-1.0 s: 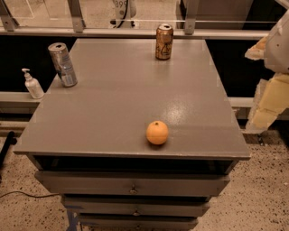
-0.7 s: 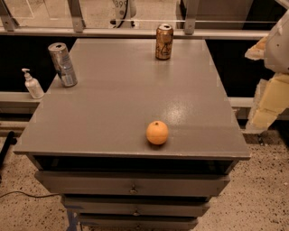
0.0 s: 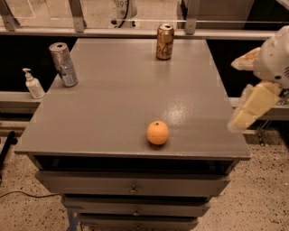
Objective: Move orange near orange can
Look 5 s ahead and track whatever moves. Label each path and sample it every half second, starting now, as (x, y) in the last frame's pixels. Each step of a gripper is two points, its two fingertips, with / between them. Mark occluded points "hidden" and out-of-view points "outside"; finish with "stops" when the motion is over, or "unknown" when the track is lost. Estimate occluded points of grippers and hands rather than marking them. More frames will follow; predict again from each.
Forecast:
orange fruit: (157, 133) (157, 133) (157, 133) (157, 133) (157, 133) (157, 133) (158, 131) (167, 121) (189, 98) (194, 90) (194, 79)
robot gripper: (232, 65)/(231, 129) (200, 76)/(192, 140) (166, 87)/(154, 156) (158, 93)/(146, 160) (151, 100)/(137, 164) (152, 106)/(140, 160) (152, 113)/(144, 149) (158, 111)/(154, 131) (180, 91)/(177, 106) (184, 83)/(181, 99) (185, 72)/(181, 88)

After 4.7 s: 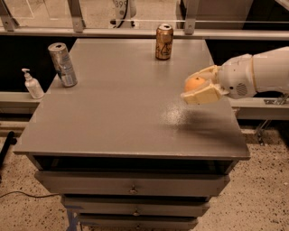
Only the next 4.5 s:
orange fruit: (196, 87) (193, 76) (191, 64) (182, 55) (174, 47) (176, 50) (177, 52) (175, 55) (174, 58) (173, 58)
robot gripper: (186, 80)/(182, 96) (185, 68)/(180, 83) (184, 57)/(178, 71) (177, 48)/(170, 61) (171, 40)/(163, 52) (173, 43)/(165, 55) (174, 44)/(165, 57) (174, 46)/(164, 59) (180, 44)/(161, 67) (186, 41)/(159, 74)

